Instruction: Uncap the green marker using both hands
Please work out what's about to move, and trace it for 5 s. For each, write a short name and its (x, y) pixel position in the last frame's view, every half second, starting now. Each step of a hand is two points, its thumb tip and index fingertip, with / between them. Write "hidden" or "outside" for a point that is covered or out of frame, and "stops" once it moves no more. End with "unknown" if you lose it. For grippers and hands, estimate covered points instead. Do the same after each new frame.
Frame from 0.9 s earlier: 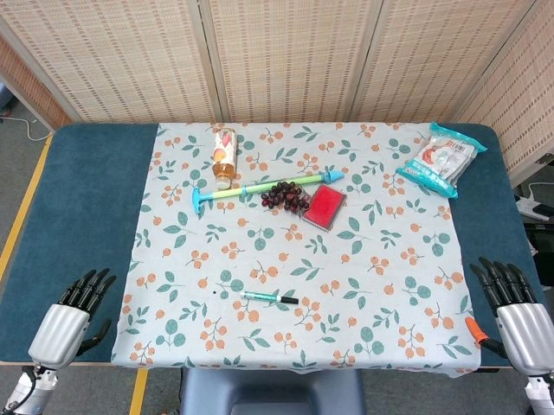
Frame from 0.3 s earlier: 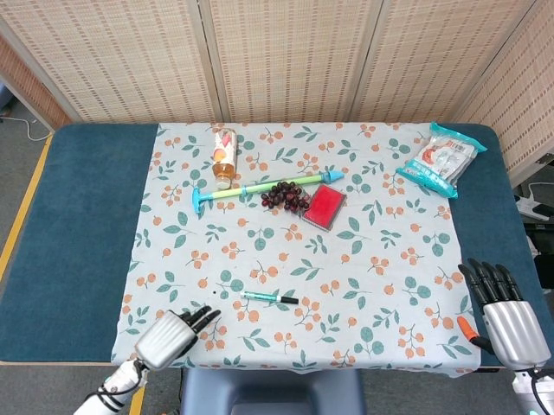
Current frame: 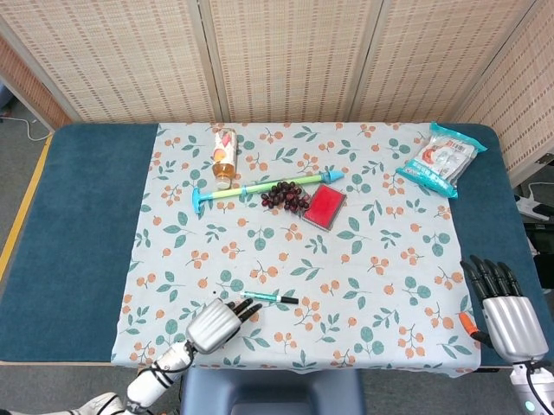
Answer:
green marker body: (264, 297) (264, 297) (263, 298) (264, 292) (272, 285) (282, 287) (287, 292) stops
black marker cap: (289, 300) (289, 300) (288, 301) (289, 294) (297, 285) (308, 287) (312, 293) stops
left robot hand: (241, 325)/(261, 305) (253, 309)/(267, 294) (256, 303)/(266, 288) (255, 297)/(264, 283) (263, 289)/(272, 276) (273, 292)/(281, 278) (277, 298)/(286, 283) stops
right robot hand: (461, 314)/(461, 262) (463, 311)/(463, 259) (462, 311)/(462, 259) (434, 313)/(432, 263) (359, 304)/(350, 275) (322, 298)/(314, 277) (314, 299)/(309, 283) (313, 299)/(310, 287) (312, 299)/(309, 289) stops

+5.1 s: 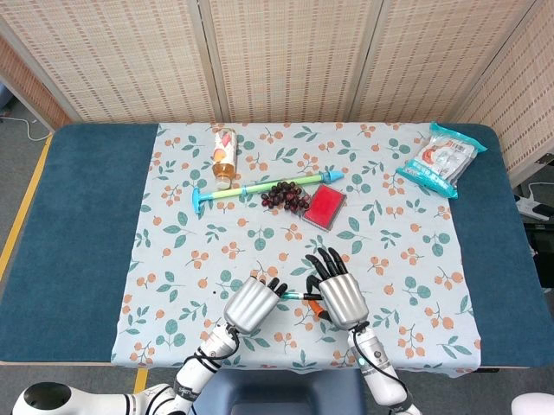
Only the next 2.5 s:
green marker body: (287, 296) (286, 295) (286, 295) (284, 296) (259, 274) (244, 271)
black marker cap: (313, 297) (311, 292) (310, 288) (313, 284) (332, 278) (325, 285)
left robot hand: (278, 301)/(286, 286) (276, 303)/(285, 286) (278, 303)/(285, 285) (278, 305)/(284, 286) (255, 280)/(261, 266) (241, 278)/(248, 265)
right robot hand: (310, 301)/(309, 292) (307, 297)/(307, 288) (308, 293)/(308, 284) (311, 290)/(310, 281) (329, 284)/(330, 275) (323, 290)/(322, 282)

